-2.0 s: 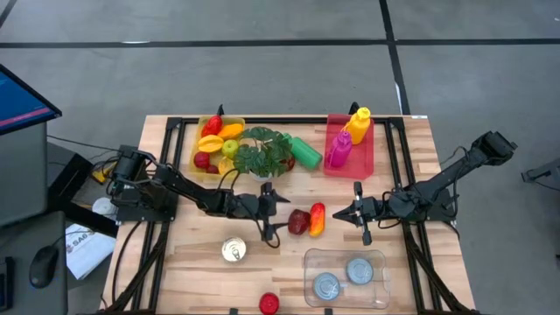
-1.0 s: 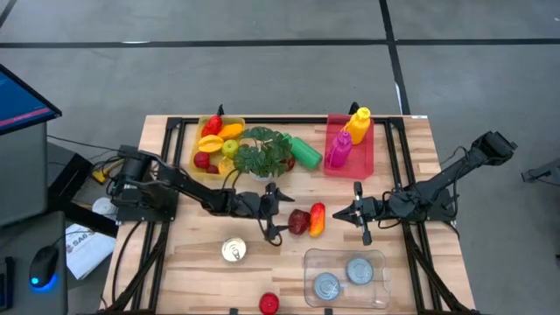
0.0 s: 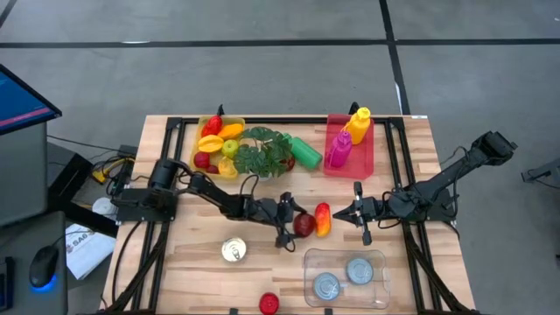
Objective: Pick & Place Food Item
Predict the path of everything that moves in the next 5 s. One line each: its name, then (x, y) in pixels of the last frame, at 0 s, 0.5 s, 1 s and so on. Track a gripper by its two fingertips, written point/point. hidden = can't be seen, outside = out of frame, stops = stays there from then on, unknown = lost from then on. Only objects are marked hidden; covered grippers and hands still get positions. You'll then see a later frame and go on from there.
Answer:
dark red apple: (304, 224) (301, 223) (296, 220) (282, 213) (251, 207) (227, 178) (215, 156) (212, 147) stops
robot's left gripper: (302, 214)/(301, 236) (303, 214)/(302, 236) (298, 210)/(297, 231) (284, 203)/(284, 224) (251, 198)/(256, 217) (221, 165)/(234, 181) (203, 147)/(221, 157) (205, 139)/(223, 146) (201, 138)/(222, 145) (201, 137)/(222, 144) (207, 138)/(226, 146)

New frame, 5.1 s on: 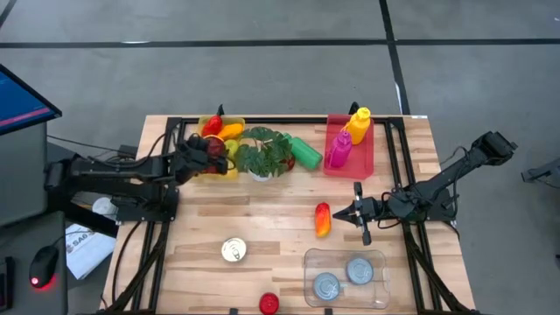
robot's left gripper: (211, 141)/(228, 150) (223, 157)/(235, 169) (237, 172)/(243, 186) (244, 168)/(246, 178) (241, 153)/(243, 159) stops
robot's right gripper: (333, 217)/(333, 216) (333, 217)/(333, 216) (331, 204)/(331, 204) (327, 179)/(327, 179) (329, 150)/(329, 150) (327, 151)/(327, 151) (330, 142)/(330, 142) (329, 114)/(329, 114) (303, 106)/(303, 106) (292, 112)/(292, 112) (298, 132)/(298, 132)

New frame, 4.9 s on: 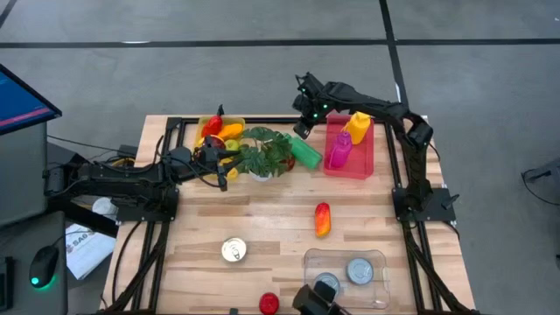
red-orange mango: (323, 220) (323, 220) (323, 220) (323, 220) (323, 220) (323, 220) (324, 224) (325, 231) stops
green bottle: (303, 151) (303, 151) (303, 151) (299, 165) (300, 170) (302, 172) (307, 186) (310, 198) stops
dark red pomegranate: (285, 162) (285, 162) (285, 162) (282, 174) (281, 177) stops
robot's right gripper: (298, 129)/(298, 129) (293, 133)/(293, 133) (298, 137)/(298, 137) (306, 156)/(306, 156) (302, 154)/(302, 154) (292, 152)/(292, 152) (306, 168)/(306, 168) (308, 169)/(308, 169) (297, 155)/(298, 153) (290, 165)/(295, 159) (291, 172)/(297, 166)

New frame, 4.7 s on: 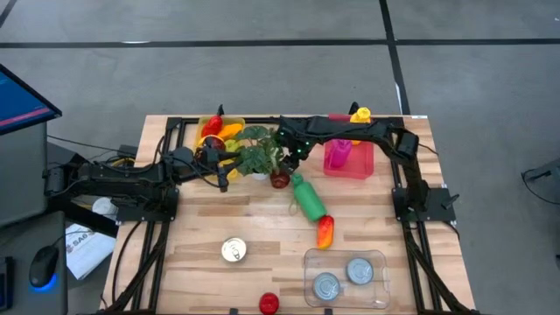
green bottle: (308, 198) (308, 203) (308, 207) (309, 208) (310, 207) (312, 207) (312, 207) (314, 209) (315, 211) (317, 210) (320, 209)
robot's right gripper: (289, 166)/(294, 159) (291, 173)/(297, 167) (290, 179)/(296, 172) (289, 182)/(296, 174) (283, 185)/(288, 175) (285, 185)/(291, 174) (285, 186)/(291, 176) (285, 188)/(291, 178) (288, 190)/(295, 181) (289, 194)/(296, 185) (292, 191)/(295, 187)

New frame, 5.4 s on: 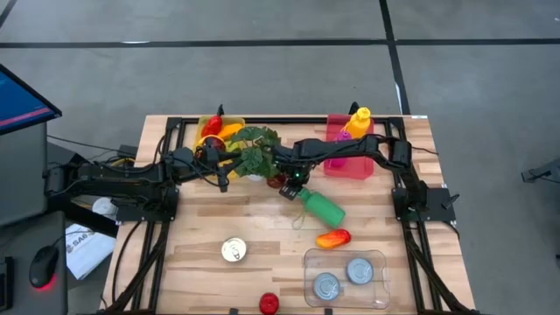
green bottle: (322, 208) (322, 190) (331, 173) (352, 166) (362, 162) (364, 157) (363, 156) stops
robot's right gripper: (294, 190)/(296, 188) (292, 174)/(293, 172) (305, 144)/(306, 142) (333, 136)/(334, 134) (352, 135)/(354, 134) (371, 132)/(372, 132) (373, 128)/(374, 128) (373, 133)/(374, 133) (371, 136)/(372, 136) (366, 137)/(374, 136) (361, 129)/(374, 127)

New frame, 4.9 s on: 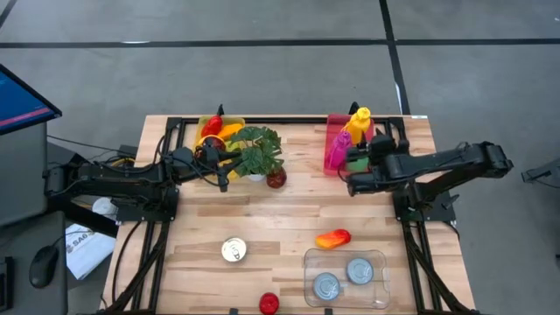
leafy plant in white pot: (256, 153) (256, 153) (256, 153) (256, 153) (256, 153) (256, 153) (256, 153) (257, 152) (259, 144) (260, 139) (260, 138)
robot's left gripper: (241, 155)/(243, 160) (241, 155)/(243, 160) (241, 155)/(243, 160) (241, 155)/(243, 160) (244, 174)/(244, 180) (247, 189)/(248, 194) (252, 182)/(254, 187) (255, 181)/(257, 185) (256, 170)/(258, 175) (256, 163)/(259, 167) (264, 169)/(266, 174)
robot's right gripper: (363, 131)/(375, 129) (354, 132)/(365, 127) (340, 151)/(347, 145) (325, 162)/(330, 156) (317, 162)/(319, 157) (308, 157)/(308, 153) stops

